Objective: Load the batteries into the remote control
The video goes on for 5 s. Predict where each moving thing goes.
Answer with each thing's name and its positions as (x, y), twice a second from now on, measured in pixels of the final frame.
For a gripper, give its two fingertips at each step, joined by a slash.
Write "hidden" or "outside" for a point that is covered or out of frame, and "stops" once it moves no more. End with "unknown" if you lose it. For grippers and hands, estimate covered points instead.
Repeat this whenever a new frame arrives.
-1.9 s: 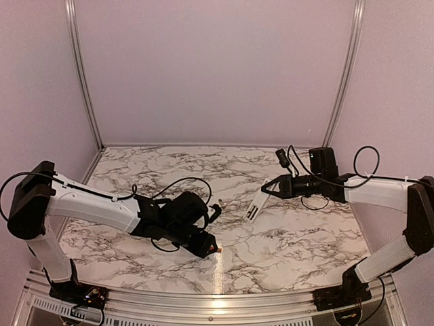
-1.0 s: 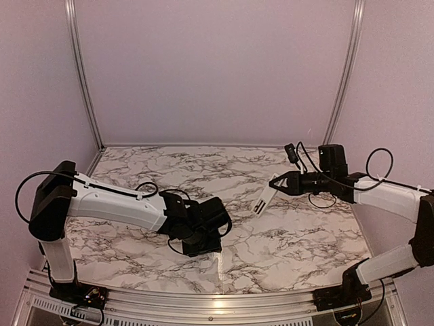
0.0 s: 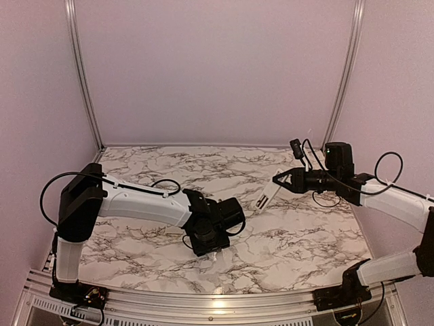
white remote control: (269, 191) (269, 191) (269, 191) (269, 191) (269, 191) (268, 192) (260, 198) (243, 209) (235, 213) stops
orange battery: hidden (216, 251) (216, 251) (219, 251) (218, 251) (215, 252) hidden (214, 196) (227, 210) (229, 216) (229, 217)
left gripper: (223, 249)/(213, 250) (221, 248)/(212, 249) (221, 247)/(212, 247) (222, 246)/(214, 246) (222, 248)/(215, 248) (215, 242)/(211, 242) (201, 202)/(202, 198) (217, 200)/(216, 197) (230, 212)/(229, 209) (233, 214)/(233, 211) (234, 215)/(234, 212)
right gripper: (273, 180)/(274, 177) (273, 180)/(274, 177) (273, 180)/(274, 177) (273, 180)/(274, 177) (273, 180)/(274, 177) (272, 181)/(273, 178) (264, 186)/(265, 184) (245, 195)/(247, 193) (237, 198)/(239, 195) stops

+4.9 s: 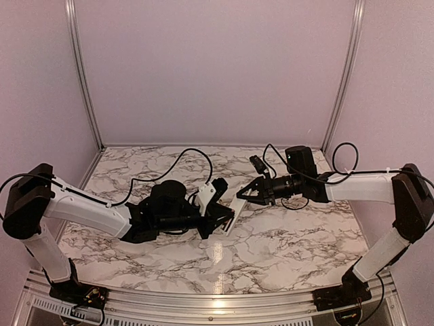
white remote control: (235, 211) (235, 210) (235, 209) (236, 210) (236, 211) (236, 214) (237, 220) (237, 228) (237, 231) stops
orange battery: (229, 217) (229, 217) (229, 216) (229, 219) (229, 221) (229, 225) (230, 231) (231, 239) (231, 243) stops
left gripper: (234, 215)/(234, 212) (233, 216)/(233, 212) (231, 217)/(230, 214) (229, 219)/(229, 216) (230, 221)/(225, 213) (223, 217)/(217, 208) (223, 222)/(218, 213) (229, 235)/(225, 224) (233, 238)/(229, 230) (232, 239)/(230, 233) (234, 238)/(232, 233)
right gripper: (237, 196)/(238, 194) (237, 196)/(238, 193) (238, 195)/(239, 192) (238, 197)/(239, 194) (238, 198)/(239, 195) (238, 200)/(240, 197) (238, 205)/(239, 202) (236, 212)/(238, 209) (235, 215)/(237, 212) stops

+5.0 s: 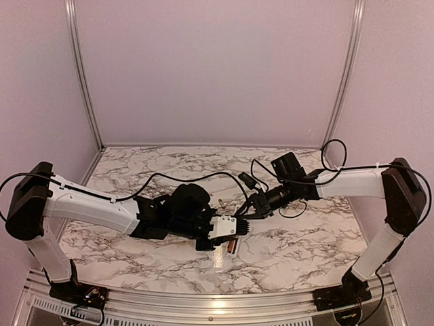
white remote control: (237, 232) (237, 232) (239, 234) (238, 234) (237, 231) (239, 210) (240, 201) (242, 196) (246, 190) (256, 184) (273, 176)
orange battery: (231, 244) (231, 246) (233, 248) (232, 247) (232, 243) (231, 225) (233, 216) (234, 212) (238, 206) (249, 198) (265, 189)
left gripper: (234, 238)/(232, 233) (233, 240)/(231, 234) (234, 242)/(233, 236) (235, 238)/(231, 227) (237, 229)/(227, 203) (235, 214)/(228, 202) (237, 205)/(233, 199) (241, 199)/(239, 194) (241, 191)/(241, 189) (233, 187)/(232, 184) (222, 194)/(222, 190)
right gripper: (235, 217)/(237, 213) (235, 217)/(237, 214) (236, 219)/(238, 216) (236, 219)/(238, 215) (236, 216)/(237, 213) (240, 196)/(242, 194) (241, 189)/(243, 186) (242, 186)/(244, 183) (246, 181)/(247, 178) (256, 172)/(257, 170) (273, 167)/(275, 164)

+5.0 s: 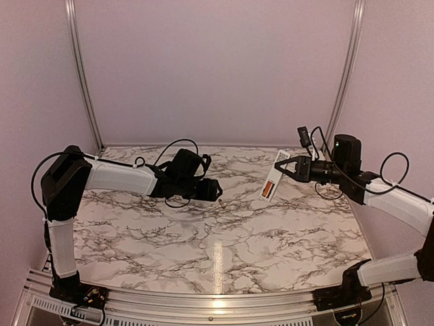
white remote control: (275, 176) (273, 178) (273, 179) (269, 186) (260, 202) (248, 207) (246, 213) stops
orange battery: (267, 189) (265, 191) (265, 192) (262, 198) (253, 214) (240, 218) (237, 222) stops
orange battery: (221, 203) (221, 203) hidden hidden (211, 197) (230, 211) (235, 220) hidden hidden hidden (238, 222)
left gripper: (221, 194)/(222, 190) (222, 202)/(223, 196) (223, 208)/(226, 201) (220, 208)/(222, 202) (211, 203)/(212, 199) (230, 214)/(230, 211) (234, 222)/(234, 218) (237, 224)/(237, 220) (240, 224)/(240, 219) (240, 225)/(240, 221) (241, 222)/(241, 216)
right gripper: (275, 166)/(276, 164) (273, 169)/(274, 166) (273, 170)/(274, 167) (269, 176)/(271, 173) (261, 192)/(262, 189) (249, 197)/(251, 194) (248, 202)/(249, 200) stops

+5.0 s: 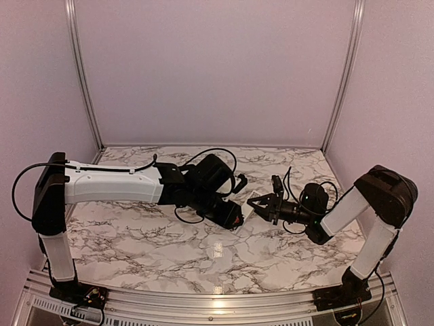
white remote control: (245, 213) (242, 217) (238, 220) (235, 223) (232, 225) (230, 226) (230, 227) (228, 228) (227, 229) (229, 219) (228, 215)
orange battery: (237, 222) (234, 228) (232, 232) hidden hidden hidden hidden hidden (222, 245) (223, 234) (223, 230)
orange battery: (238, 221) (237, 229) (235, 233) hidden hidden hidden hidden hidden (226, 246) (227, 235) (226, 231)
left gripper: (242, 223)/(242, 217) (227, 217)/(226, 208) (222, 244)/(220, 226) (230, 253)/(226, 234) (232, 251)/(228, 236) (233, 251)/(229, 238) (234, 249)/(230, 239) (238, 244)/(232, 235) (237, 246)/(229, 227) (221, 225)/(208, 197) (222, 233)/(213, 214)
right gripper: (247, 202)/(248, 200) (243, 206)/(245, 204) (238, 209)/(240, 206) (235, 211)/(237, 208) (233, 213)/(235, 210) (232, 214)/(234, 211) (232, 215)/(233, 212) (229, 215)/(230, 213) (227, 217)/(229, 214) (228, 207)/(230, 204) (227, 203)/(228, 200)

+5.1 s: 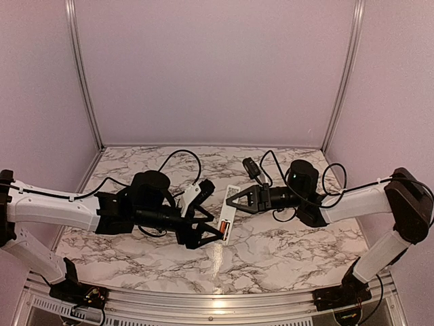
white remote control: (228, 215) (227, 216) (228, 215) (228, 215) (233, 212) (241, 207) (242, 209) (240, 209) (238, 207) stops
orange battery: (222, 230) (222, 231) (222, 230) (223, 230) (227, 226) (234, 220) (235, 222) hidden (231, 220) (228, 223) (228, 223)
orange battery: (226, 230) (226, 231) (226, 231) (227, 230) (231, 226) (237, 221) (239, 223) hidden (233, 221) (231, 224) (231, 224)
left gripper: (223, 236)/(214, 218) (226, 236)/(221, 224) (228, 235)/(225, 229) (230, 233)/(228, 230) (218, 226)/(215, 222) (202, 217)/(197, 210) (215, 221)/(201, 202) (243, 214)/(238, 206) (236, 220)/(234, 217) stops
right gripper: (227, 202)/(228, 200) (226, 204)/(227, 202) (226, 204)/(227, 201) (226, 203)/(228, 200) (232, 200)/(233, 197) (240, 195)/(242, 193) (242, 198)/(243, 196) (240, 197)/(241, 194) (238, 196)/(239, 194) stops

